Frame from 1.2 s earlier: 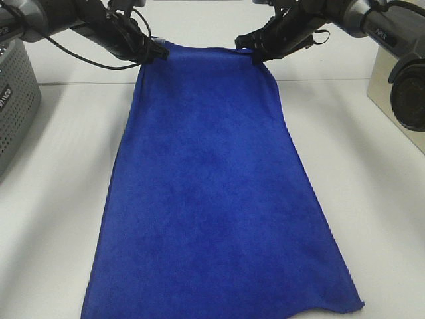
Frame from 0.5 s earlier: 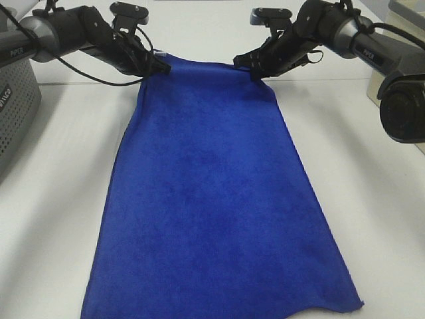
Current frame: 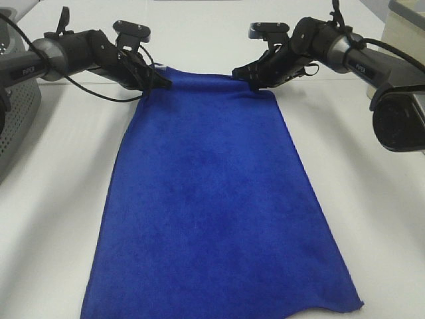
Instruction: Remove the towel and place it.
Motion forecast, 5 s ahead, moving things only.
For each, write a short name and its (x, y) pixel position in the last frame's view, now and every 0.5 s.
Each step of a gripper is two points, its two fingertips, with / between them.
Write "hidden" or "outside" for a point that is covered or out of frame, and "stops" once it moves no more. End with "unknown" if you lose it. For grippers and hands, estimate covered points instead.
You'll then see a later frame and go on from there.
left gripper: (171, 83)/(167, 87) (170, 82)/(167, 86) (170, 82)/(166, 86) (169, 83)/(159, 90) (164, 81)/(154, 90) (153, 70)/(146, 83) outside outside outside outside outside
right gripper: (233, 73)/(237, 78) (234, 70)/(239, 75) (235, 68)/(240, 73) (237, 75)/(246, 82) (239, 68)/(249, 78) (244, 48)/(250, 66) outside outside outside outside outside

